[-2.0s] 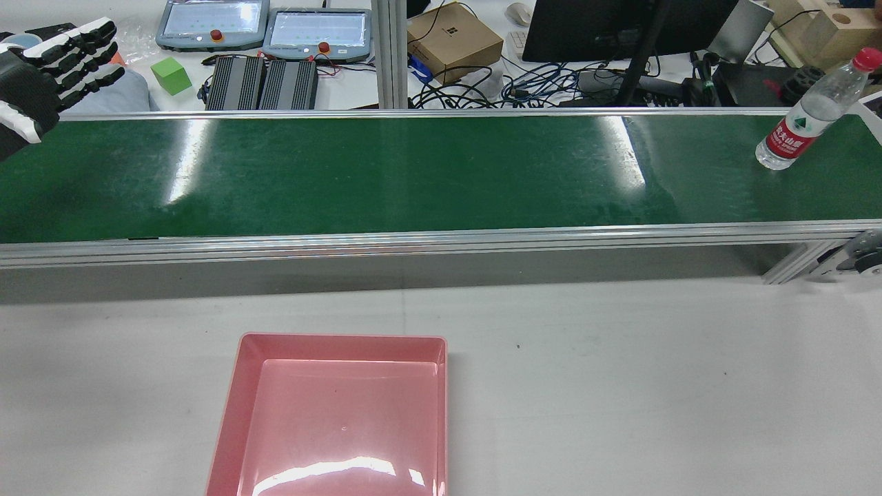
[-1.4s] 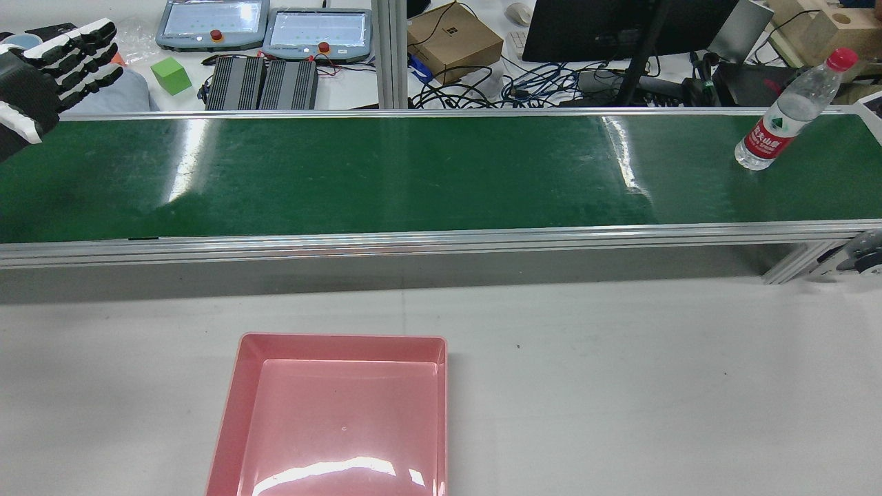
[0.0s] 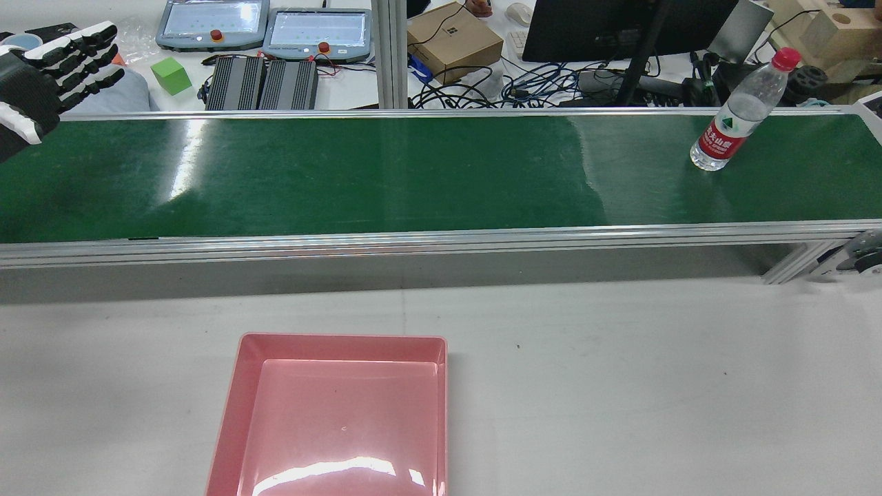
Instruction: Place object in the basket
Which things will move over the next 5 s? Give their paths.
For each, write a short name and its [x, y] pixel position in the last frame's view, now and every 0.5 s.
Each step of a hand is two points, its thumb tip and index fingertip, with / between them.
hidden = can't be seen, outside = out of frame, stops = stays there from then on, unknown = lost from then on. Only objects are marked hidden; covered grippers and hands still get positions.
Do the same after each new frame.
clear water bottle with red cap: [741, 113] [723, 113] [704, 113] [684, 113] [666, 113] [648, 113] [628, 113] [608, 113] [589, 113] [570, 113] [551, 113]

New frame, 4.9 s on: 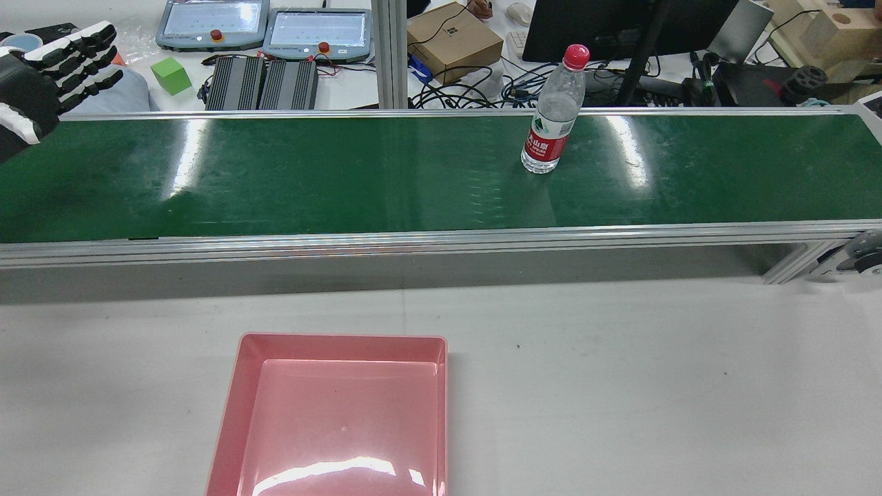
clear water bottle with red cap: [554, 113] [533, 113] [512, 113] [491, 113] [470, 113] [450, 113] [428, 113] [407, 113] [385, 113] [364, 113] [342, 113]
black and white robot hand: [36, 142]/[112, 28] [37, 142]/[113, 28] [38, 142]/[114, 29] [37, 141]/[113, 27] [36, 141]/[112, 26] [34, 141]/[112, 25] [34, 141]/[112, 26] [37, 142]/[115, 30] [68, 154]/[138, 45] [82, 141]/[129, 24] [99, 144]/[133, 22]

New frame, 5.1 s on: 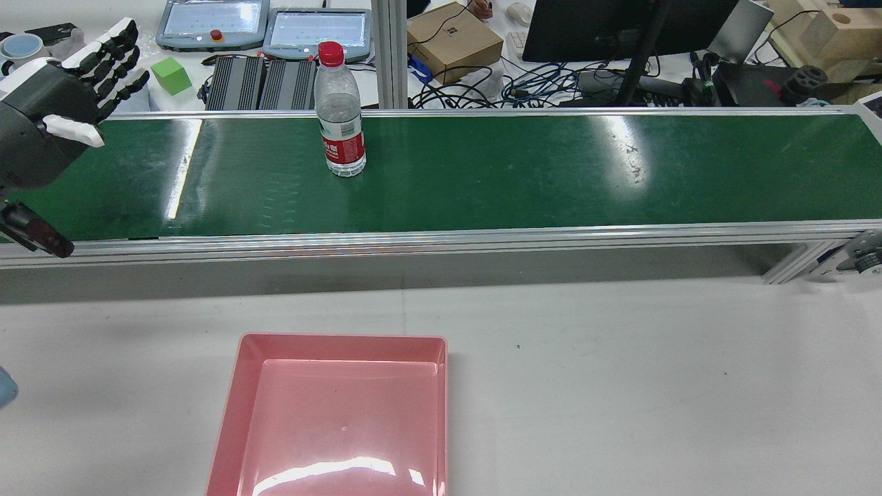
clear water bottle with red cap: [339, 113] [318, 113] [294, 113] [272, 113] [248, 113] [226, 113] [217, 111] [185, 95] [211, 140] [249, 197] [267, 244]
black and white robot hand: [101, 145]/[134, 22] [133, 155]/[160, 34] [159, 158]/[184, 46] [177, 159]/[208, 53] [195, 151]/[227, 51] [208, 137]/[237, 42] [242, 134]/[255, 58] [205, 109]/[216, 87] [223, 160]/[238, 145] [255, 225]/[272, 208] [257, 264]/[305, 224]

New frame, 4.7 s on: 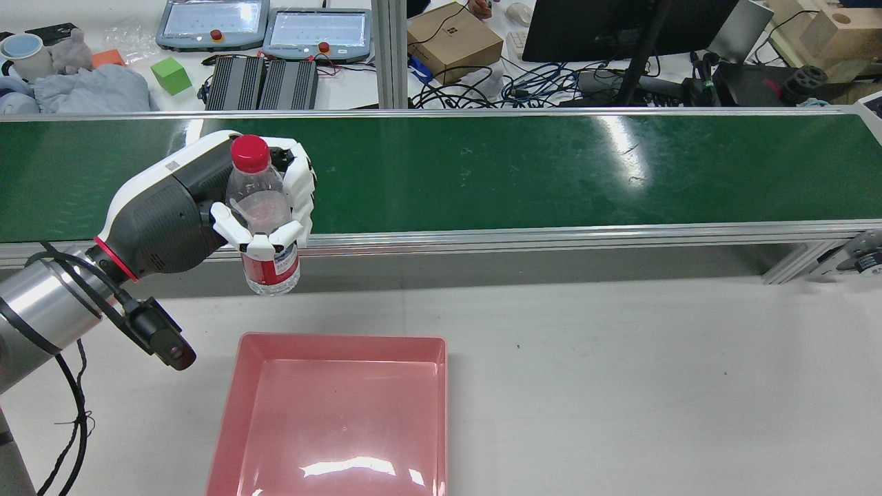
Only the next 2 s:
clear water bottle with red cap: [263, 218] [270, 260] [277, 301] [292, 345] [314, 391]
black and white robot hand: [266, 249]/[285, 231] [251, 272]/[316, 220] [236, 295]/[347, 209] [226, 309]/[360, 205] [221, 314]/[357, 206]

